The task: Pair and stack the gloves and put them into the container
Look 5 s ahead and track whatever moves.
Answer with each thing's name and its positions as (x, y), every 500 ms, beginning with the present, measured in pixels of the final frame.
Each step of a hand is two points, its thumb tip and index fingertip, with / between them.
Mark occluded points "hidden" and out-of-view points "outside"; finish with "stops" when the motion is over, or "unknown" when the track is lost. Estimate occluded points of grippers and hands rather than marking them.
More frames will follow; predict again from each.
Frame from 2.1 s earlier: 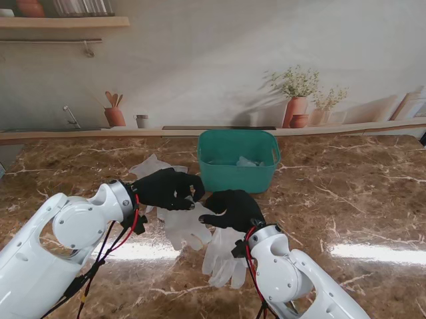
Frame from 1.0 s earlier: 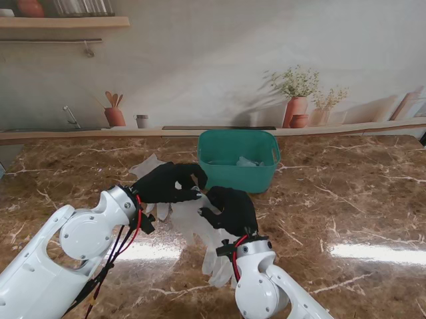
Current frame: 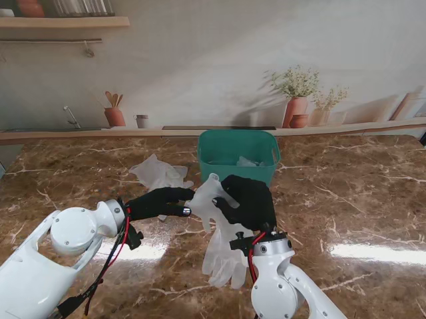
translucent white glove: (215, 206) (216, 210) (217, 214) (214, 234) (220, 252) (225, 256) (229, 251) (230, 248) stops
left black robot hand: (190, 211)/(195, 195) (193, 209)/(194, 194) (196, 207)/(194, 192) (202, 219)/(203, 204) (206, 238)/(209, 224) (212, 237)/(212, 222) (219, 228)/(218, 213) (219, 225)/(218, 211) (218, 222)/(218, 209) (213, 219)/(217, 202) (200, 215)/(203, 195)
right black robot hand: (214, 201)/(222, 184) (217, 205)/(225, 189) (220, 210)/(228, 193) (228, 233)/(236, 215) (235, 255)/(244, 235) (237, 250)/(246, 234) (241, 235)/(248, 222) (241, 231)/(248, 219) (240, 233)/(247, 219) (247, 232)/(252, 216) (237, 222)/(240, 203)

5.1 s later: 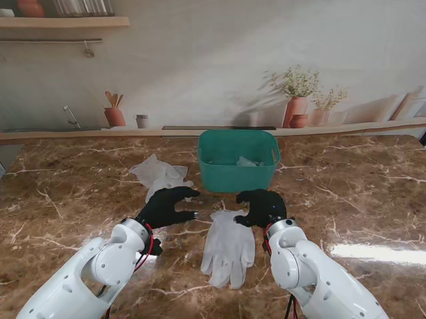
translucent white glove: (229, 247) (229, 247) (229, 249) (228, 250) (234, 232) (236, 234) (232, 241) (232, 243) (232, 243) (234, 244) (236, 246)
translucent white glove: (228, 249) (228, 249) (228, 250) (228, 252) (234, 234) (235, 237) (232, 243) (232, 245) (232, 245) (234, 246) (236, 248)
left black robot hand: (197, 215)/(200, 193) (189, 215)/(191, 195) (188, 214)/(189, 195) (187, 213)/(188, 195) (186, 212)/(187, 195) stops
right black robot hand: (235, 219)/(237, 201) (231, 225)/(228, 198) (233, 230)/(227, 210) (233, 232)/(226, 218) (242, 213)/(236, 200) (244, 225)/(237, 214) (233, 250)/(234, 239) (236, 238)/(229, 231) (234, 238)/(207, 224) (235, 239)/(210, 226) (237, 240)/(219, 230)

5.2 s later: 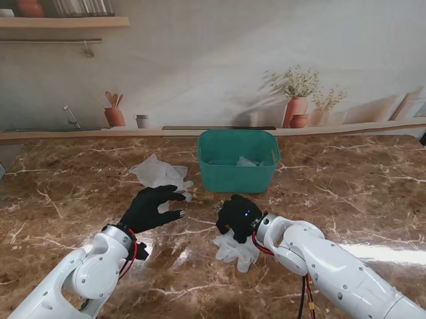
translucent white glove: (237, 247) (237, 239) (237, 231) (237, 235) (237, 237) (237, 219) (238, 169) (239, 149) (238, 143) (237, 142) (236, 147)
translucent white glove: (237, 249) (237, 241) (236, 233) (236, 237) (236, 238) (237, 220) (238, 170) (238, 150) (238, 144) (232, 155) (231, 160)
right black robot hand: (238, 241)/(223, 232) (241, 232)/(229, 222) (244, 223)/(235, 212) (246, 244)/(241, 234) (245, 249)/(239, 240) (245, 226)/(239, 223) (246, 177)/(240, 174) (246, 155)/(239, 151) (244, 146)/(238, 142) (241, 149)/(233, 134) (246, 164)/(241, 144)

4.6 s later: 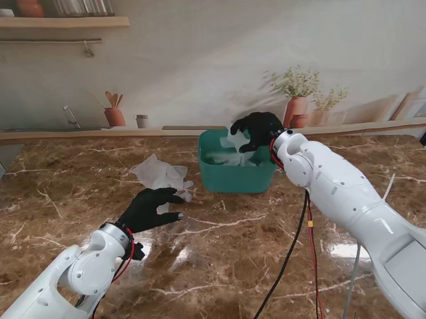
translucent white glove: (236, 142) (236, 148) (235, 155) (235, 159) stops
left black robot hand: (182, 216)/(184, 201) (185, 212)/(187, 197) (189, 208)/(190, 193) (184, 196)/(187, 183) (168, 175)/(170, 165) (152, 169)/(155, 157) (140, 165)/(141, 151) (140, 169)/(138, 157) (140, 174)/(138, 163) (142, 172)/(142, 163) (147, 165)/(149, 156)
right black robot hand: (240, 150)/(232, 132) (248, 168)/(243, 148) (255, 185)/(254, 163) (261, 200)/(261, 177) (262, 207)/(264, 186) (262, 208)/(264, 187) (262, 208)/(264, 187) (262, 209)/(263, 189) (262, 210)/(263, 191) (262, 210)/(263, 193) (260, 211)/(260, 194)

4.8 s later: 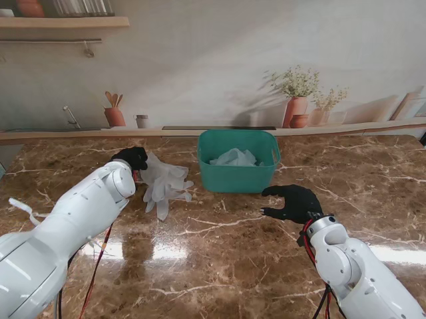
translucent white glove: (159, 175) (159, 171) (168, 185) (185, 203) (200, 217) (205, 221) (210, 222) (213, 234) (214, 254) (214, 260) (216, 255)
left black robot hand: (146, 167)/(147, 158) (148, 162)/(150, 153) (160, 173)/(162, 162) (176, 191)/(178, 179) (189, 205)/(192, 194) (193, 209)/(198, 192) (194, 208)/(201, 188) (197, 216)/(196, 206) (199, 233)/(200, 224) (201, 237)/(201, 228) (205, 226)/(204, 219)
right black robot hand: (262, 211)/(262, 194) (258, 211)/(258, 194) (249, 209)/(251, 188) (235, 208)/(240, 179) (223, 209)/(226, 190) (218, 208)/(221, 197) (220, 210)/(222, 199) (222, 220)/(225, 209) (228, 239)/(232, 229) (228, 240)/(232, 231) (227, 226)/(230, 218)

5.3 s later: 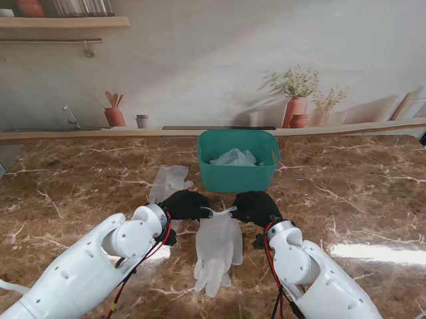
translucent white glove: (218, 249) (224, 240) stops
translucent white glove: (168, 189) (168, 189) (168, 189) (168, 189) (168, 189) (168, 189) (168, 189) (168, 189) (171, 188) (173, 187) (180, 198)
left black robot hand: (211, 214)/(209, 207) (216, 207)/(215, 200) (212, 203)/(216, 193) (198, 193)/(200, 181) (180, 182)/(182, 168) (163, 172)/(163, 156) (165, 174)/(168, 158) (164, 176)/(167, 165) (169, 173)/(172, 164) (169, 175)/(172, 166) (173, 190)/(176, 180)
right black robot hand: (230, 214)/(234, 206) (237, 207)/(240, 199) (240, 207)/(244, 194) (246, 205)/(251, 190) (249, 204)/(254, 188) (252, 203)/(256, 187) (252, 204)/(256, 188) (251, 205)/(255, 189) (248, 206)/(253, 191) (243, 208)/(246, 192) (231, 212)/(234, 190)

